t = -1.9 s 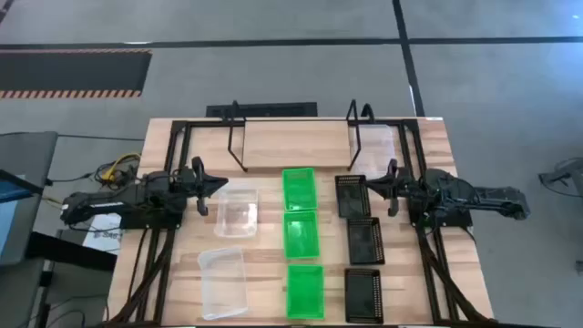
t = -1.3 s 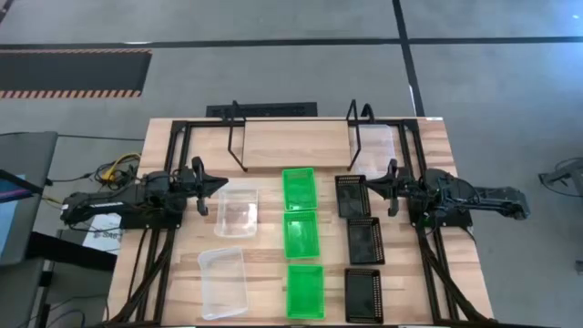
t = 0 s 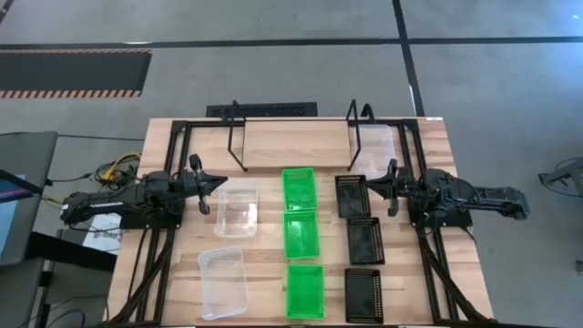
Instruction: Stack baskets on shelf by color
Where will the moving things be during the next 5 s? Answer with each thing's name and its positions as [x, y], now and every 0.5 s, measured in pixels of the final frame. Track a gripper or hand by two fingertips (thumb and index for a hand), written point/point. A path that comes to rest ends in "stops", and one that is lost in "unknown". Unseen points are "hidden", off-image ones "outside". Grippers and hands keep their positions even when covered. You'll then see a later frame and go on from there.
clear plastic basket: [373, 152] [373, 152] [373, 152] [373, 152] [373, 152] [373, 152] [374, 153] [375, 153] [376, 154] [397, 113] [391, 87]
robot's left gripper: [229, 179]/[229, 179] [228, 176]/[228, 177] [227, 175]/[227, 175] [218, 164]/[218, 164] stops
robot's right gripper: [364, 184]/[364, 182] [369, 174]/[369, 172] [378, 164]/[378, 162] [387, 145]/[389, 144] [393, 146]/[403, 143] [392, 155]/[403, 154] [391, 159]/[402, 158] [386, 159]/[397, 158] [394, 164]/[395, 164] [423, 126]/[423, 126] [393, 100]/[393, 100]

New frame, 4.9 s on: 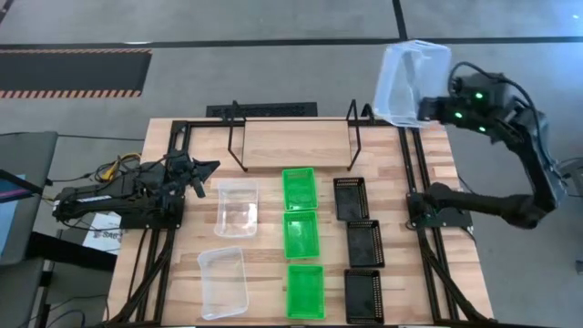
clear plastic basket: [411, 84] [312, 102] [309, 126] [294, 133] [291, 144] [299, 138] [303, 141] [299, 141] [296, 140] [297, 140] [312, 140]
robot's right gripper: [413, 102]/[413, 102] [327, 114]/[327, 114] [319, 142]/[319, 142] [310, 147]/[310, 147] [307, 158]/[307, 158] [316, 148]/[316, 148] [320, 149]/[324, 148] [303, 126]/[309, 125] [299, 146]/[299, 146] [311, 134]/[311, 134] [331, 133]/[331, 133]

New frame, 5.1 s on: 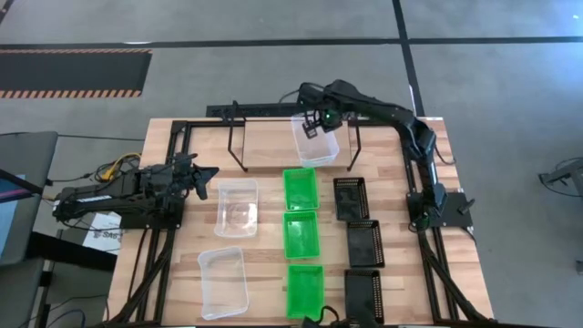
robot's right gripper: [329, 128]/[329, 128] [311, 123]/[311, 123] [317, 122]/[317, 122] [328, 116]/[328, 116] [332, 112]/[332, 112] [333, 129]/[333, 129] [332, 128]/[332, 128] [305, 124]/[305, 124] [318, 117]/[318, 117] [322, 126]/[322, 126] [330, 119]/[330, 119]

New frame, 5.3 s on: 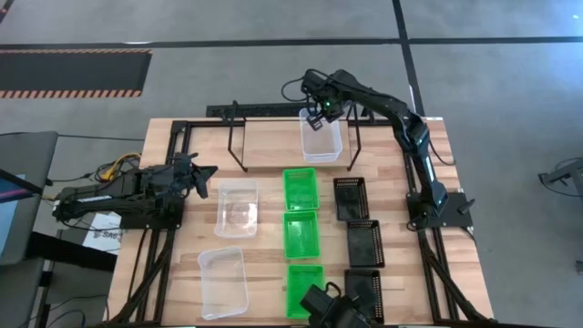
robot's right gripper: [333, 118]/[333, 118] [341, 118]/[341, 118] [325, 133]/[325, 133] [330, 150]/[330, 150] [331, 150]/[331, 150] [334, 151]/[334, 151] [339, 156]/[339, 156] [327, 142]/[327, 142] [316, 126]/[316, 126] [316, 126]/[316, 126] [331, 120]/[331, 120]

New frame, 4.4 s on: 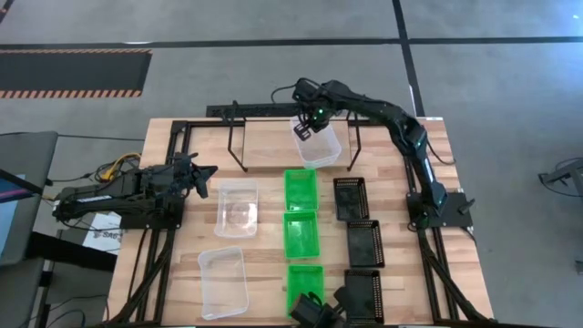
black plastic basket: [351, 199] [351, 199] [351, 199] [351, 199] [351, 199] [351, 199] [351, 198] [351, 196] [349, 198] [325, 188] [291, 151]
human hand: outside outside outside outside outside outside outside [509, 154]/[503, 163] [523, 56]/[518, 68] [557, 22]/[551, 33] outside
robot's right gripper: [314, 129]/[314, 129] [328, 120]/[328, 120] [335, 119]/[335, 119] [330, 122]/[330, 122] [341, 155]/[341, 155] [377, 204]/[378, 204] [370, 203]/[378, 202] [362, 201]/[371, 200] [362, 201]/[364, 200] [341, 196]/[342, 196] [293, 157]/[293, 157]

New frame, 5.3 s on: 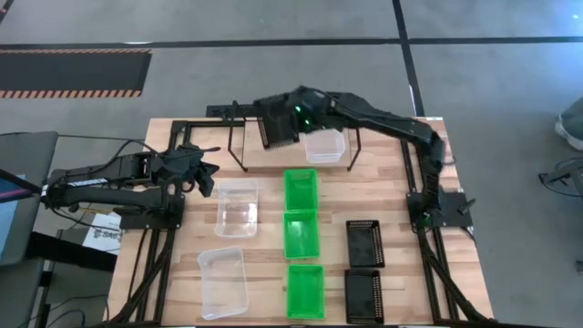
black plastic basket: [276, 121] [277, 134] [282, 140] [285, 141] stops
robot's left gripper: [219, 168]/[219, 168] [219, 167]/[219, 167] [219, 167]/[219, 167] [219, 167]/[219, 167] [219, 167]/[219, 167] [219, 167]/[219, 167] [219, 167]/[219, 167] [216, 170]/[216, 170] [207, 174]/[207, 174] [220, 190]/[220, 190] [223, 184]/[225, 190]
robot's right gripper: [290, 125]/[290, 125] [287, 141]/[287, 140] [295, 138]/[295, 138] [297, 138]/[300, 137] [296, 138]/[300, 137] [291, 133]/[294, 132] [299, 143]/[300, 142] [306, 179]/[306, 179] [319, 166]/[319, 166] [334, 159]/[335, 159] [333, 170]/[334, 170]

